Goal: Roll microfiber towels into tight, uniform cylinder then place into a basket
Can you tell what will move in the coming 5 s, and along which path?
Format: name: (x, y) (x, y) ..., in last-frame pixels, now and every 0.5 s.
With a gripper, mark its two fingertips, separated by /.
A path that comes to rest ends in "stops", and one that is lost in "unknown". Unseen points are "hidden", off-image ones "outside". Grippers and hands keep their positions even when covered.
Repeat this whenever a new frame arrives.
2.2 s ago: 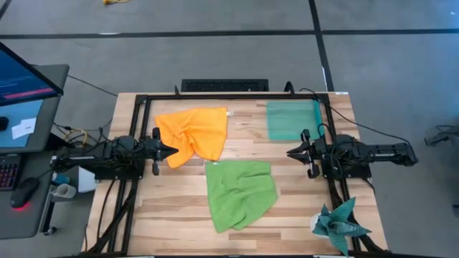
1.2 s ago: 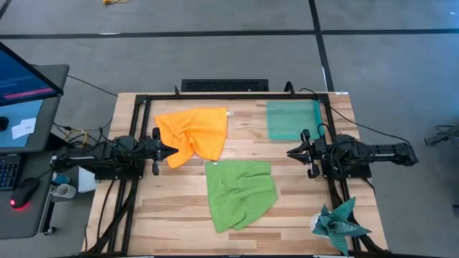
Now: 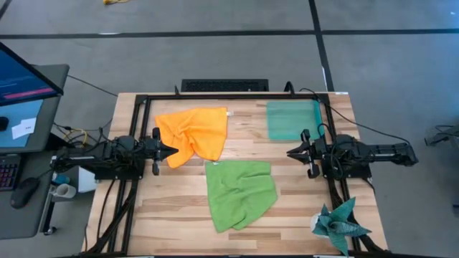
robot's left gripper: (179, 150)/(179, 150) (179, 149)/(179, 149) (179, 148)/(179, 149) (178, 139)/(179, 147) (165, 125)/(167, 134) (173, 121)/(176, 130) (182, 128)/(184, 137) (189, 151)/(189, 160) (185, 158)/(187, 167) (181, 161)/(185, 168) (177, 159)/(181, 165)

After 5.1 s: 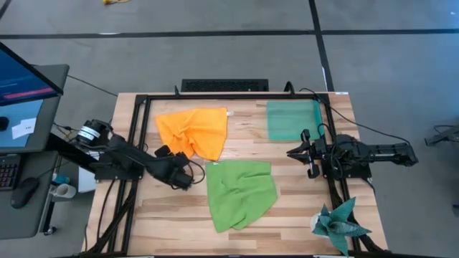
robot's left gripper: (176, 158)/(181, 164) (175, 157)/(179, 163) (178, 162)/(178, 163) (185, 174)/(185, 174) (180, 167)/(180, 167) (180, 157)/(181, 157) (181, 158)/(181, 158) (180, 159)/(180, 159) stops
robot's right gripper: (287, 155)/(286, 152) (287, 155)/(286, 152) (287, 156)/(286, 152) (287, 155)/(286, 152) (287, 155)/(286, 153) (292, 146)/(292, 143) (304, 127)/(304, 123) (277, 133)/(278, 130) (263, 143)/(263, 140) (251, 153)/(251, 146) (234, 155)/(234, 146)

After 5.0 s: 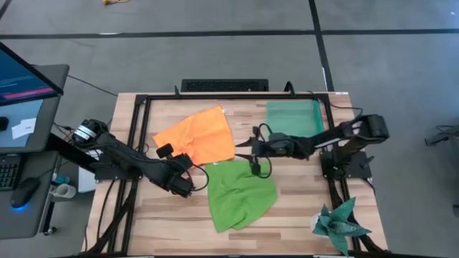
orange microfiber towel: (197, 139) (197, 139) (197, 139) (197, 139) (197, 139) (198, 138) (202, 140) (219, 150) (218, 145) (218, 142) (220, 149)
robot's left gripper: (183, 161)/(183, 161) (182, 161)/(182, 161) (182, 161)/(183, 161) (182, 162)/(182, 162) (182, 162)/(182, 162) (184, 159)/(184, 159) (183, 152)/(183, 152) (186, 142)/(186, 143) (188, 142)/(188, 142) (189, 125)/(189, 125) (190, 137)/(190, 137)
robot's right gripper: (234, 155)/(234, 146) (229, 163)/(229, 156) (230, 160)/(230, 153) (232, 160)/(232, 153) (232, 155)/(233, 149) (233, 152)/(233, 152) (236, 147)/(236, 146) (246, 129)/(246, 129) (249, 124)/(250, 123) (257, 120)/(258, 119) (258, 137)/(258, 137)

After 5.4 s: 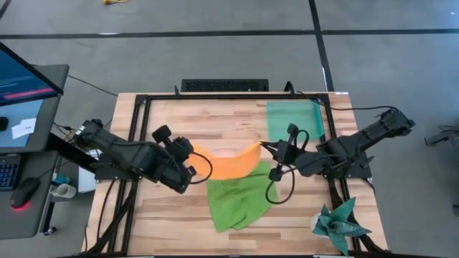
orange microfiber towel: (224, 163) (221, 148) (217, 132) (215, 127) (214, 129) stops
robot's left gripper: (188, 145)/(188, 145) (187, 131)/(187, 131) (176, 109)/(176, 109) (179, 113)/(179, 113) (180, 132)/(180, 132) (183, 138)/(183, 138) (182, 138)/(183, 139) (180, 140)/(182, 143) (180, 140)/(182, 144) (181, 140)/(183, 143) (197, 135)/(198, 138)
robot's right gripper: (261, 144)/(261, 144) (264, 115)/(264, 115) (255, 103)/(255, 103) (251, 107)/(251, 107) (250, 120)/(250, 120) (250, 125)/(250, 125) (250, 130)/(250, 130) (250, 131)/(250, 130) (250, 134)/(250, 130) (254, 137)/(255, 131) (257, 132)/(258, 128)

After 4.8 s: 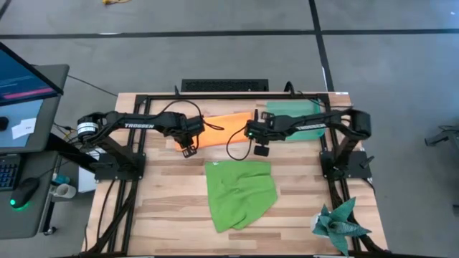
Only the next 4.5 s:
orange microfiber towel: (214, 131) (214, 131) (214, 131) (214, 131) (214, 131) (214, 131) (214, 131) (214, 131) (215, 133) (213, 146)
green microfiber towel: (239, 192) (239, 192) (239, 192) (247, 188) (260, 180) (269, 176) (270, 176) (271, 176) (287, 176) (286, 176)
robot's left gripper: (188, 138)/(189, 141) (205, 133)/(206, 136) (198, 137)/(199, 140) (198, 138)/(200, 141) (198, 138)/(200, 142) (198, 137)/(199, 140) (192, 130)/(194, 134) (188, 142)/(189, 145) (185, 152)/(186, 155) (209, 167)/(210, 171)
robot's right gripper: (258, 136)/(259, 131) (261, 136)/(263, 132) (249, 168)/(250, 165) (250, 188)/(251, 185) (272, 178)/(273, 176) (290, 167)/(292, 165) (253, 175)/(254, 172) (263, 176)/(264, 174) (283, 181)/(284, 178) (275, 177)/(276, 174)

